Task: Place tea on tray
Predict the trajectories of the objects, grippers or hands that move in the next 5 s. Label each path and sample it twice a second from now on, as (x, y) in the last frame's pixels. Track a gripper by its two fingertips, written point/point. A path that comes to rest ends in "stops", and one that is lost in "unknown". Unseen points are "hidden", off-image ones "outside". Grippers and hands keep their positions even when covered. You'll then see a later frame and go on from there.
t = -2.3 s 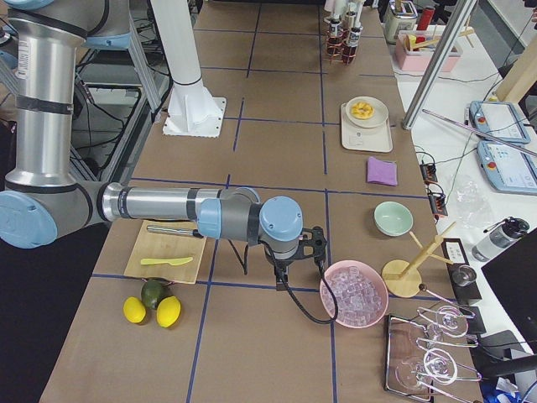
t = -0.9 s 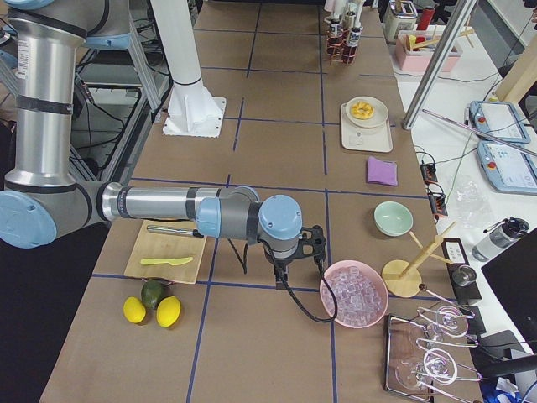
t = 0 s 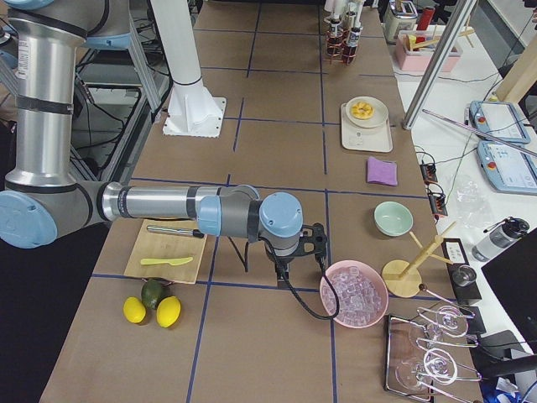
robot's left gripper: outside outside outside outside outside outside outside outside/(323, 4) (329, 3)/(328, 10) (331, 10)/(331, 18) (334, 13)/(334, 20)
robot's right gripper: (281, 248)/(283, 279) (281, 248)/(283, 278) (282, 246)/(284, 277) (282, 244)/(285, 275) (284, 237)/(288, 268) (284, 236)/(288, 267) (285, 236)/(289, 266) (286, 235)/(291, 265) stops

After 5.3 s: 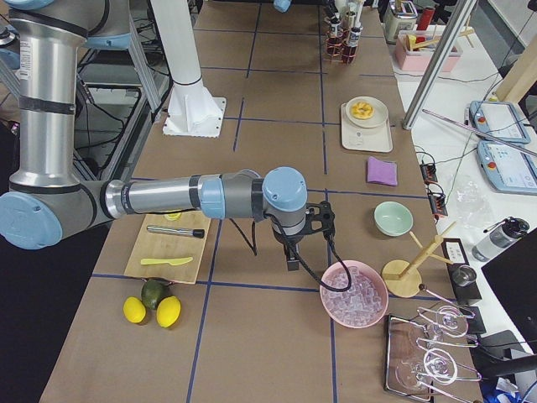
dark tea bottle with white cap: (334, 39) (334, 38) (334, 37) (331, 26) (327, 16) (324, 9) (317, 23) (310, 37) (307, 57) (304, 78) (301, 98)
robot's left gripper: (335, 13)/(335, 21) (336, 15)/(336, 21) (337, 14)/(337, 18) outside/(339, 2) outside outside outside (311, 23)/(312, 27) (304, 55)/(305, 59) (307, 72)/(307, 76) (307, 78)/(307, 82)

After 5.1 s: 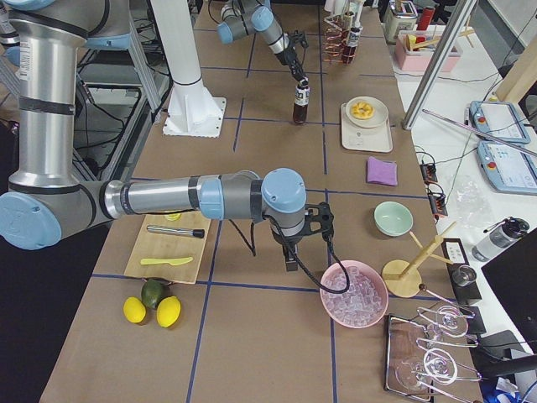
robot's left gripper: (306, 79)/(307, 83) (304, 74)/(305, 85) (302, 62)/(303, 71) (306, 38)/(306, 47) (305, 19)/(303, 30) (301, 0)/(297, 12) outside/(294, 3) outside stops
robot's right gripper: (288, 233)/(292, 263) (288, 233)/(292, 263) (292, 226)/(296, 256) (313, 178)/(318, 205) (317, 119)/(319, 142) (304, 85)/(303, 105) (288, 71)/(287, 87) (287, 69)/(286, 83) (296, 75)/(295, 87) (303, 80)/(302, 91) (304, 83)/(304, 93)

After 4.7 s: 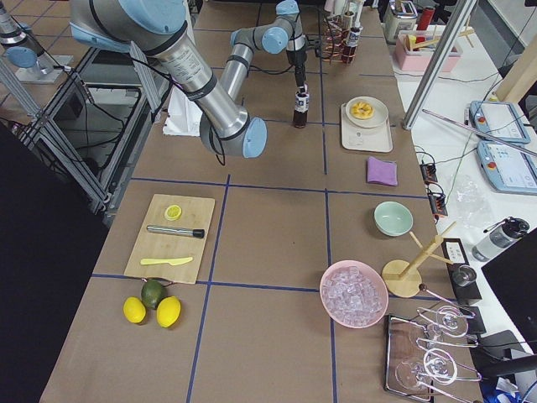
dark tea bottle with white cap: (300, 107) (300, 107) (307, 105) (314, 103) (321, 100) (348, 105) (363, 112) (366, 118) (369, 124) stops
robot's right gripper: (303, 81)/(303, 92) (304, 85)/(304, 93) (305, 86)/(304, 94) (306, 85)/(305, 90) (326, 78)/(326, 83) (362, 82)/(363, 87) (376, 96)/(377, 101) (378, 103)/(379, 108) (378, 104)/(379, 108) (376, 104)/(377, 109) (375, 101)/(377, 110)

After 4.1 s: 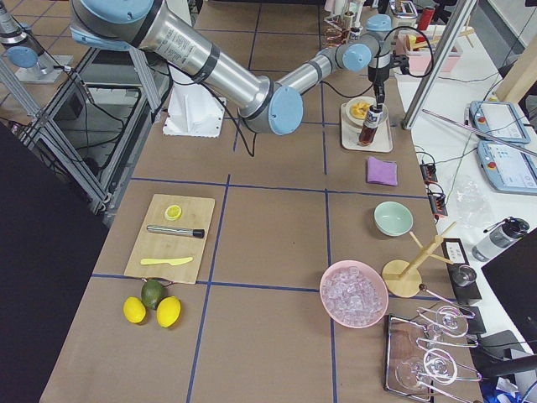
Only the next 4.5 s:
robot's right gripper: (378, 104)/(379, 109) (376, 104)/(377, 109) (375, 98)/(378, 109) (368, 82)/(371, 96) (329, 108)/(332, 125) (310, 156)/(318, 176) (300, 206)/(307, 232) (290, 246)/(291, 277) (287, 263)/(287, 294) (291, 263)/(291, 295)

